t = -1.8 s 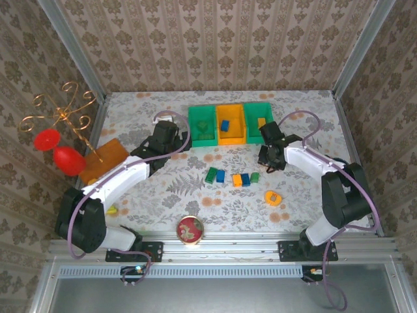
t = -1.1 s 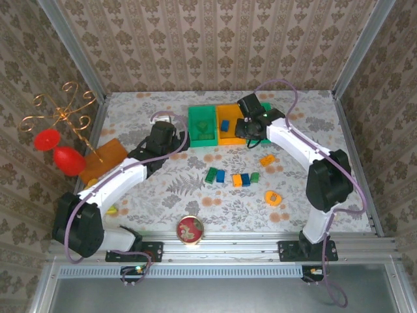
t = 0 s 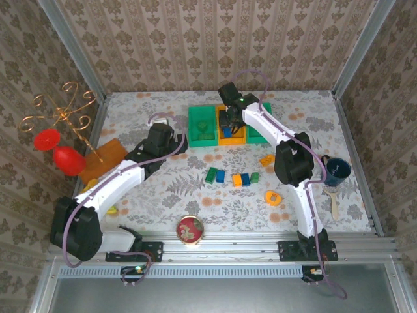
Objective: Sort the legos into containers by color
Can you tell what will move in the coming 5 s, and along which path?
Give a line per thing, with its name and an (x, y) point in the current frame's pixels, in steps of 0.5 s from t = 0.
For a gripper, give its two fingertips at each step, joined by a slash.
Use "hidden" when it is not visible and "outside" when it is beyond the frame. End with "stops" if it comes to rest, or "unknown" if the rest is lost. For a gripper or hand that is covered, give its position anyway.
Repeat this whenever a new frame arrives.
robot's right gripper: (224, 123)/(234, 123) (228, 129)/(240, 128) (247, 141)/(264, 144) (260, 158)/(283, 164) (262, 161)/(284, 168) (262, 161)/(284, 168) (261, 159)/(282, 167) (258, 157)/(278, 165) (260, 158)/(273, 163) (263, 160)/(269, 162) (264, 154)/(270, 156)

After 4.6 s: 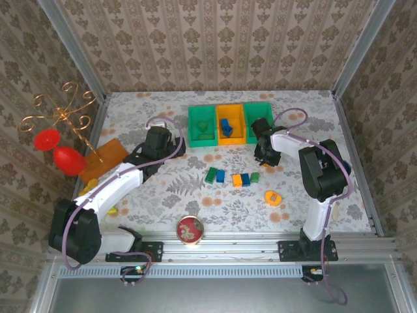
orange curved lego brick: (267, 162) (267, 152) hidden (261, 124) (261, 132) stops
robot's left gripper: (156, 145)/(179, 142) (155, 145)/(178, 142) (155, 145)/(178, 142) (155, 146)/(178, 143) (156, 148)/(179, 145) (168, 158)/(191, 159) (179, 170)/(201, 175) (182, 175)/(204, 182) (186, 179)/(207, 186) (194, 177)/(214, 185) (197, 176)/(214, 183)
robot's right gripper: (263, 160)/(270, 162) (263, 150)/(269, 152) (257, 123)/(264, 124) (258, 115)/(265, 116) (254, 116)/(266, 117) (257, 126)/(279, 129) (265, 142)/(288, 148) (267, 147)/(289, 155) stops

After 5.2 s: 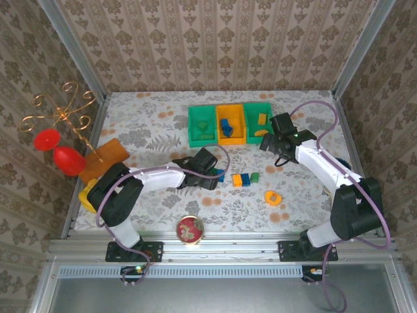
long green lego brick: (212, 174) (211, 172) (210, 171) hidden hidden hidden (208, 127) stops
robot's left gripper: (197, 174)/(213, 180) (196, 173)/(209, 177) (197, 170)/(211, 175) (201, 170)/(208, 172) (192, 150)/(200, 151) (196, 122)/(203, 123) (197, 123)/(207, 124) (191, 120)/(207, 122) (168, 127)/(191, 127) (150, 142)/(173, 138) (151, 145)/(174, 140)
robot's right gripper: (268, 146)/(291, 154) (268, 146)/(291, 154) (268, 146)/(291, 154) (265, 146)/(288, 154) (245, 153)/(269, 158) (241, 153)/(264, 159) (240, 155)/(262, 160) (230, 159)/(253, 162) (218, 166)/(235, 166) (214, 173)/(229, 172) (214, 175)/(226, 174)

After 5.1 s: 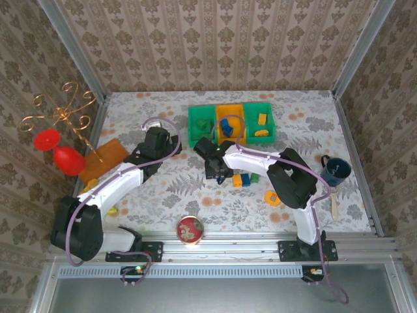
blue lego brick: (221, 177) hidden hidden hidden (227, 123) hidden hidden hidden (233, 119) stops
robot's right gripper: (213, 174)/(224, 173) (215, 175)/(221, 175) (221, 160)/(228, 159) (232, 124)/(239, 124) (229, 119)/(236, 118) (229, 116)/(240, 114) (232, 120)/(246, 118) (245, 144)/(263, 143) (257, 173)/(282, 174) (254, 188)/(278, 189) (253, 195)/(276, 198)

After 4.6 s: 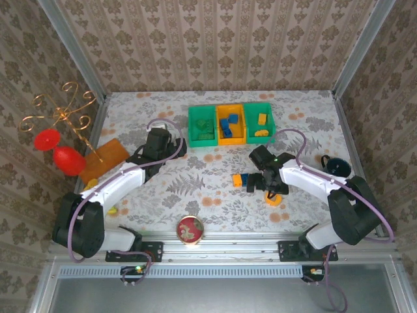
round orange lego piece: (273, 198) (270, 203) (267, 204) (265, 205) (263, 199) (262, 178) (261, 154) (260, 130) (258, 121) stops
robot's right gripper: (254, 189)/(277, 190) (252, 197)/(275, 200) (254, 201)/(271, 204) (259, 204)/(270, 205) (258, 198)/(268, 199) (257, 175)/(267, 175) (257, 136)/(267, 137) (257, 119)/(266, 120) (254, 118)/(265, 118) (254, 119)/(268, 120) (259, 135)/(275, 137)

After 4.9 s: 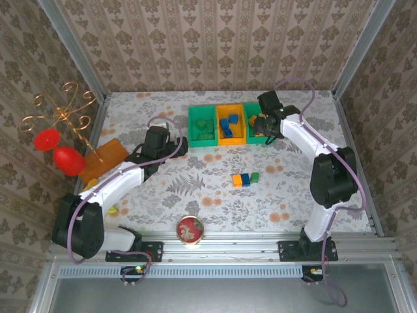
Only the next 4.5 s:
orange square lego brick: (237, 180) (237, 180) (237, 180) (237, 180) (236, 180) (234, 180) (231, 180) (233, 170) hidden hidden
robot's left gripper: (160, 145)/(182, 141) (160, 145)/(182, 141) (160, 145)/(182, 141) (160, 145)/(182, 141) (160, 145)/(182, 141) (160, 145)/(182, 141) (159, 147)/(181, 144) (159, 147)/(181, 144) (163, 147)/(185, 146) (176, 145)/(198, 150)
robot's right gripper: (259, 130)/(275, 132) (246, 156)/(262, 158) (231, 177)/(246, 176) (232, 182)/(243, 181) (229, 182)/(239, 181) (225, 180)/(238, 178) (226, 180)/(234, 178) (229, 169)/(236, 168) (257, 137)/(264, 138) (259, 117)/(266, 119)

